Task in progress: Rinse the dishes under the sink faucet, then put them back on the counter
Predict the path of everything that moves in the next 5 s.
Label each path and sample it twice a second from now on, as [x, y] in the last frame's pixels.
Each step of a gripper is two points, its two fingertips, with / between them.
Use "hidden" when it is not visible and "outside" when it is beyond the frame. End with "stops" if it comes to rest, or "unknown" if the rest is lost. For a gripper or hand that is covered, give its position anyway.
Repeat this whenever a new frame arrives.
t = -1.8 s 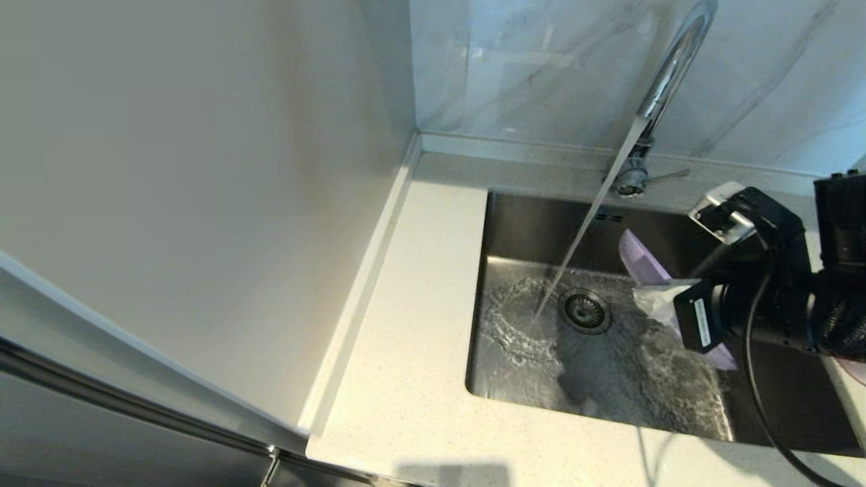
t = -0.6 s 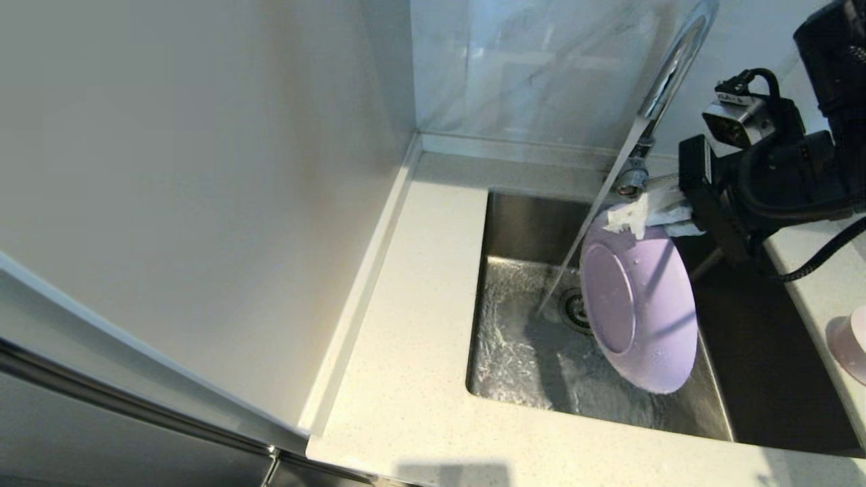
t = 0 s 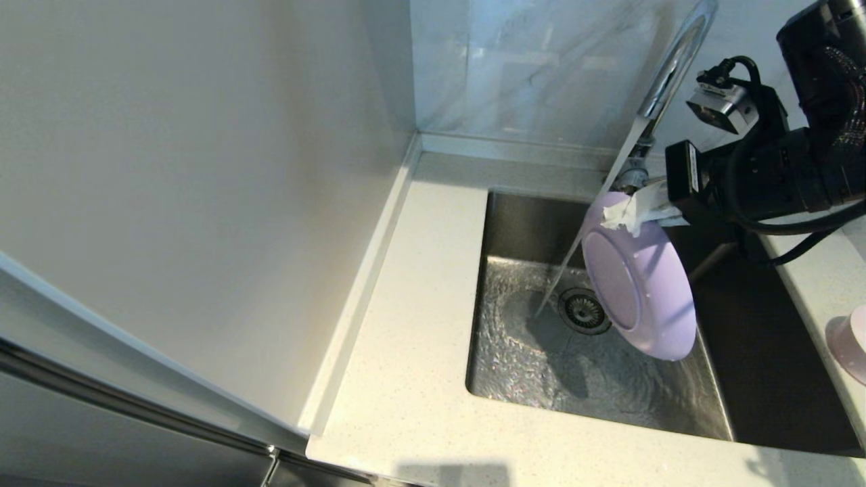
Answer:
purple plate: [639, 276] [630, 251] [649, 244] [698, 257] [751, 267] [803, 277] [836, 322] [849, 318] [837, 194] [835, 200] [824, 214]
robot's right gripper: [607, 222]/[611, 224] [609, 190]/[613, 192] [626, 187]/[630, 190] [670, 198]/[674, 200] [723, 270]/[728, 271] [776, 269]/[780, 267] [832, 345]/[836, 341] [804, 280]/[809, 278] [803, 202]/[809, 199] [792, 208]/[797, 205] [769, 213]/[774, 211]

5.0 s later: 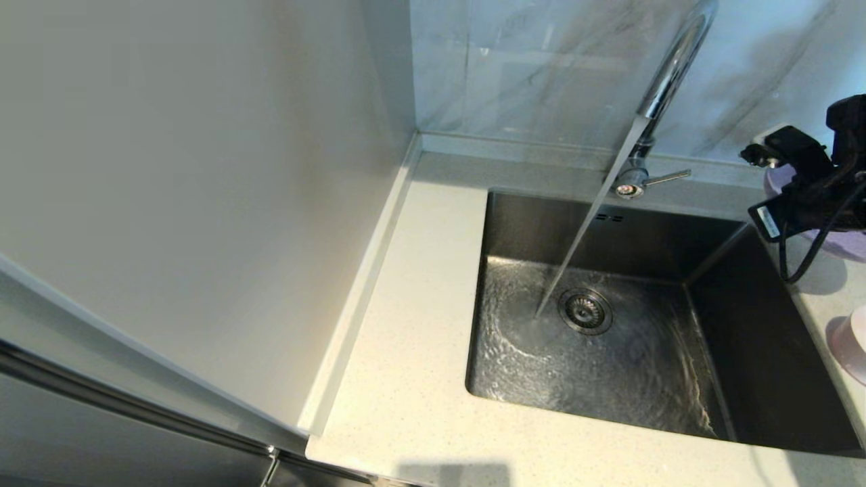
purple plate: [824, 214] [824, 225] [824, 236] [824, 246] [825, 252] stops
robot's right gripper: [769, 213]/[774, 211] [781, 233]/[786, 231] [782, 242]/[786, 240] [774, 252]/[778, 250] [761, 254]/[802, 235] [783, 214]/[825, 196] [786, 218]/[788, 217] [720, 231]/[722, 231] [684, 210]/[685, 210] [672, 197]/[674, 196] [670, 160]/[671, 160]

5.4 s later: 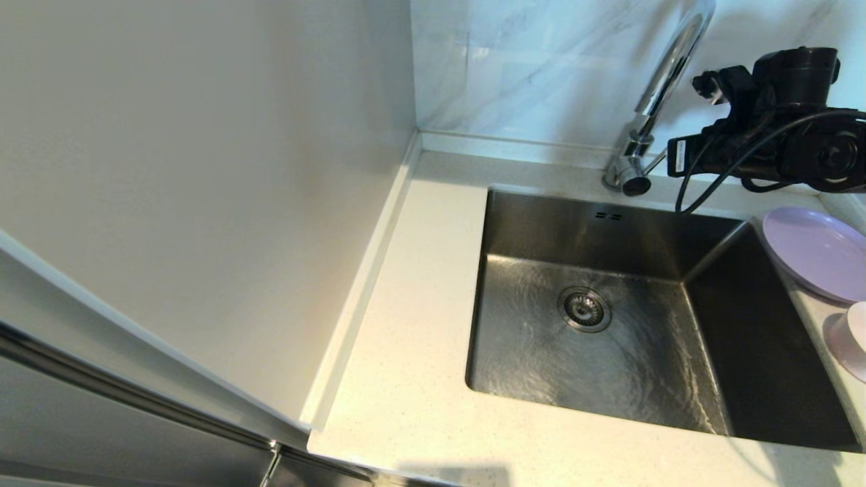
robot's right gripper: [677, 151]/[679, 150] [730, 187]/[732, 187] [833, 241]/[835, 241] outside outside outside outside outside outside outside outside

